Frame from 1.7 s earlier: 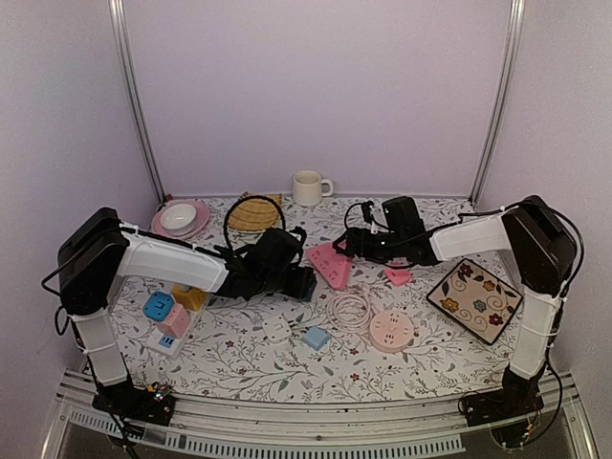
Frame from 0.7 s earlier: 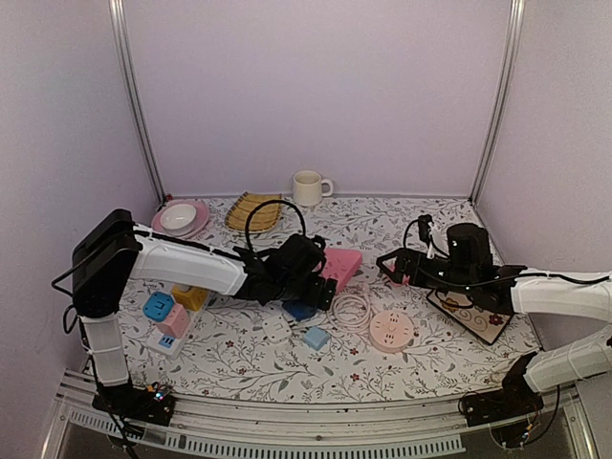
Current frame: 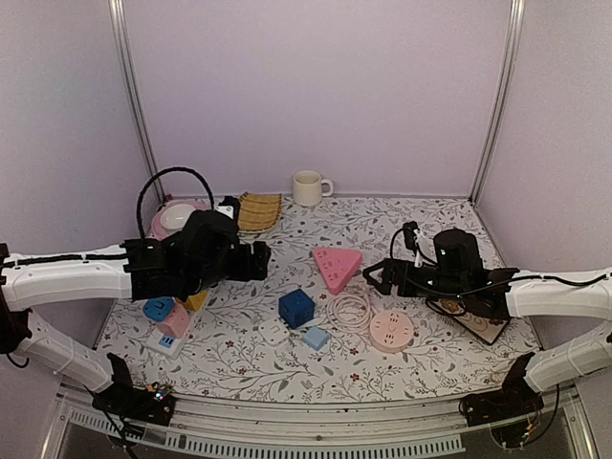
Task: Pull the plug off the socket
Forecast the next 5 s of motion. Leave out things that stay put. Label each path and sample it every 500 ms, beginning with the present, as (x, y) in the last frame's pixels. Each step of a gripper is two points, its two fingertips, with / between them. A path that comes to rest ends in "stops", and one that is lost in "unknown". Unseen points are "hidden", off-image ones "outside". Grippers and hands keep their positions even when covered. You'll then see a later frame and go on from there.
long white power strip: (188, 306) (188, 306) (188, 306) (204, 309) (239, 321) (249, 327) stops
yellow cube socket: (189, 295) (189, 295) (189, 295) (205, 295) (242, 309) (254, 315) (254, 316) (255, 317) (255, 317) (258, 309) (264, 291)
white charger with thin cable: hidden hidden (191, 272) (206, 274) (242, 290) (253, 297) (253, 298) (253, 299) (252, 300) (251, 294) (249, 279)
white cube socket: hidden hidden (204, 263) (215, 264) (260, 280) (273, 287) stops
bright blue plug adapter: (158, 306) (158, 306) (158, 306) (178, 312) (209, 322) (217, 326) stops
pink cube socket: (172, 320) (172, 320) (172, 320) (192, 324) (222, 336) (230, 342) stops
robot's left gripper: (228, 250)/(268, 251) (153, 259)/(188, 245) (177, 273)/(197, 268) (197, 273)/(209, 272) (240, 282)/(251, 284) (249, 286)/(267, 291) (235, 271)/(254, 274) (241, 292)/(261, 298) (247, 298)/(258, 302) (246, 296)/(257, 301) (248, 273)/(259, 277)
robot's right gripper: (364, 273)/(390, 277) (346, 279)/(374, 280) (343, 281)/(372, 283) (340, 288)/(370, 288) (322, 277)/(352, 274) (290, 272)/(319, 260) (279, 285)/(306, 266) (279, 285)/(308, 269) (278, 276)/(309, 265) stops

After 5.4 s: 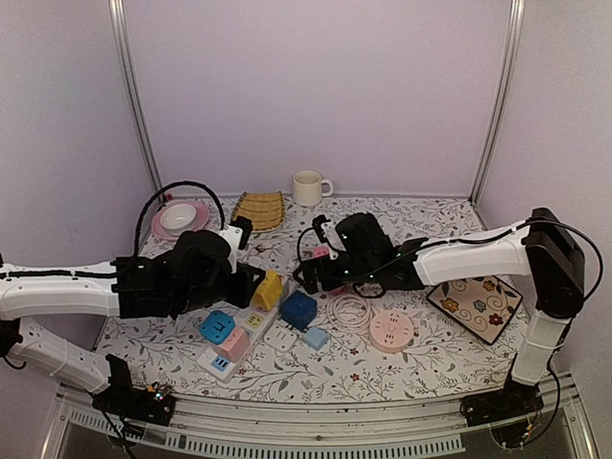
yellow cube socket: (266, 290) (293, 286) (306, 288) (314, 292) (329, 294) (350, 307) (357, 333) (355, 339) (351, 336) (342, 331) (339, 330)
white charger with thin cable: (251, 277) (279, 267) (292, 270) (301, 273) (304, 254) (271, 234) (231, 254) (238, 273) (248, 278) stops
robot's left gripper: (252, 271)/(263, 274) (280, 265)/(290, 268) (298, 268)/(308, 271) (304, 270)/(314, 274) (310, 249)/(319, 253) (256, 230)/(266, 231) (215, 255)/(224, 252) (212, 271)/(227, 265) (204, 274)/(231, 265) (207, 281)/(238, 276) (209, 305)/(241, 305)
robot's right gripper: (295, 275)/(328, 264) (301, 299)/(330, 272) (300, 296)/(329, 268) (306, 297)/(324, 279) (328, 308)/(348, 292) (342, 319)/(362, 305) (350, 342)/(370, 329) (347, 343)/(368, 331) (342, 338)/(364, 326) (332, 335)/(364, 317) (295, 311)/(329, 290)

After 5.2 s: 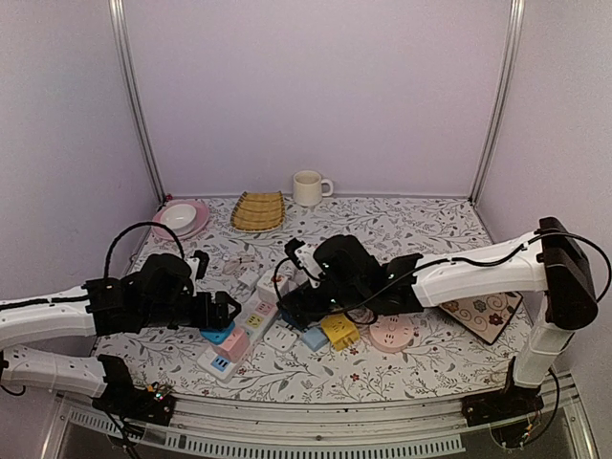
dark blue cube socket: (298, 310) (298, 310) (298, 310) (303, 313) (303, 313) (304, 314) (304, 314) (304, 314) (307, 315) (311, 318) (314, 320)
long white power strip: (250, 328) (250, 328) (250, 328) (253, 328) (253, 328) (254, 329) (254, 329) (254, 329) (257, 328) (260, 329) (263, 329)
white cube socket: (274, 288) (274, 288) (274, 288) (280, 289) (280, 289) (281, 290) (282, 290) (283, 290) (286, 290) (289, 290) (292, 288)
flat white plug adapter: (280, 338) (280, 338) (280, 338) (283, 339) (283, 339) (284, 340) (284, 340) (284, 340) (286, 341) (290, 344) (292, 346)
small pale blue plug: (314, 339) (314, 339) (314, 339) (315, 339) (315, 339) (316, 340) (317, 340) (317, 340) (318, 342) (320, 346) (321, 350)
robot's left gripper: (208, 308)/(240, 309) (204, 314)/(237, 313) (209, 315)/(242, 315) (216, 294)/(251, 297) (226, 295)/(255, 297) (233, 300)/(262, 304) (236, 299)/(265, 305) (239, 298)/(267, 304) (241, 297)/(269, 302) stops
robot's right gripper: (280, 304)/(312, 281) (261, 292)/(288, 268) (262, 291)/(277, 276) (273, 290)/(290, 277) (273, 290)/(291, 277) (273, 294)/(295, 278) (274, 295)/(296, 278) (277, 295)/(293, 281) (278, 296)/(294, 281) (282, 297)/(299, 282) (283, 296)/(300, 281)

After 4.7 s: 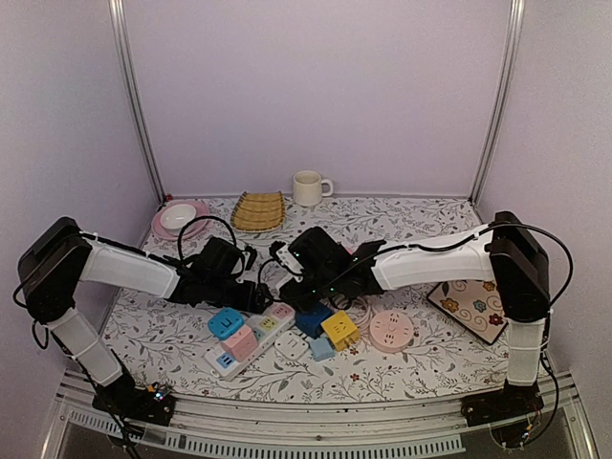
white cube socket: (291, 290) (292, 286) (273, 261) (293, 259) (351, 251) (397, 247) (411, 251) stops
robot's left gripper: (242, 296)/(270, 301) (244, 295)/(272, 299) (236, 299)/(265, 305) (234, 301)/(262, 308) (227, 277)/(256, 282) (225, 274)/(255, 277) (220, 301)/(250, 303) (201, 330)/(229, 326) (206, 336)/(232, 329) stops
robot's right gripper: (282, 297)/(299, 282) (284, 296)/(302, 281) (266, 268)/(285, 251) (288, 267)/(307, 253) (354, 237)/(373, 234) (391, 239)/(406, 243) (393, 249)/(415, 257) (403, 240)/(429, 248) (371, 245)/(400, 246) (299, 321)/(330, 306) (275, 338)/(286, 332)

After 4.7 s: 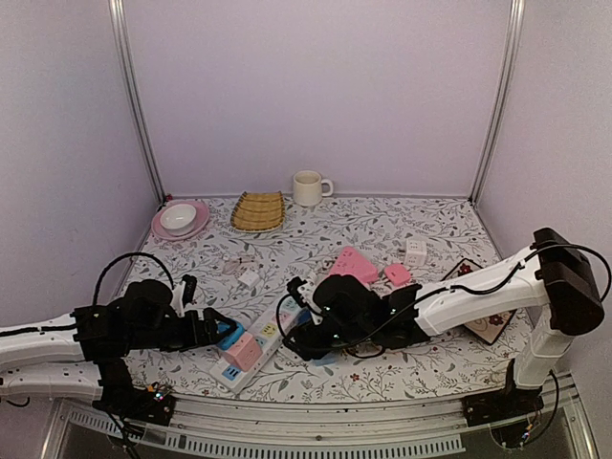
bright blue plug adapter: (228, 334) (230, 335) (230, 335) (232, 335) (234, 336) (232, 333) (232, 332) (228, 318) (218, 301) (196, 294) (187, 294)
robot's left gripper: (211, 335)/(236, 328) (210, 335)/(236, 329) (214, 335)/(234, 331) (223, 339)/(236, 337) (227, 338)/(235, 337) (230, 335)/(234, 334) (229, 334)/(232, 334) (233, 316)/(234, 315) (219, 298)/(223, 297) (191, 277)/(196, 275) (181, 292)/(185, 290)
robot's right gripper: (285, 341)/(305, 330) (269, 329)/(279, 325) (268, 309)/(279, 305) (259, 342)/(277, 329) (250, 346)/(269, 334) (247, 344)/(267, 334) (246, 345)/(266, 335) (245, 344)/(264, 334) (245, 343)/(264, 333) (248, 340)/(268, 329) (247, 330)/(268, 319)

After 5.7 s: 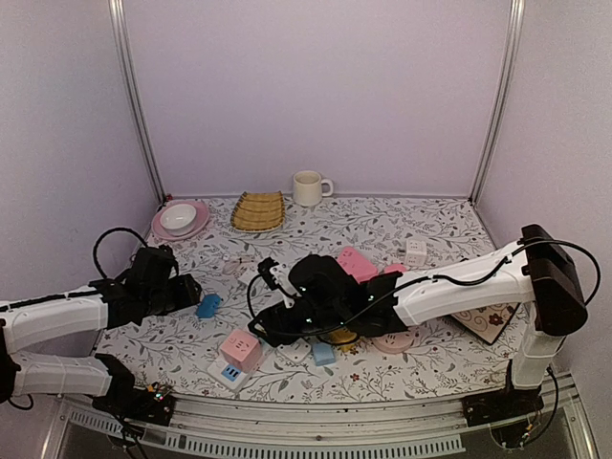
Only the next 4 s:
robot's left gripper: (182, 294)/(200, 288) (184, 290)/(212, 280) (206, 304)/(234, 300) (217, 330)/(247, 335) (227, 352)/(256, 365) (229, 350)/(264, 364) (227, 349)/(263, 364) (239, 349)/(263, 361) (239, 347)/(263, 359)
robot's right gripper: (250, 327)/(272, 316) (257, 329)/(280, 317) (261, 324)/(284, 312) (278, 304)/(300, 296) (267, 307)/(286, 300) (260, 316)/(273, 312) (260, 325)/(270, 322) stops

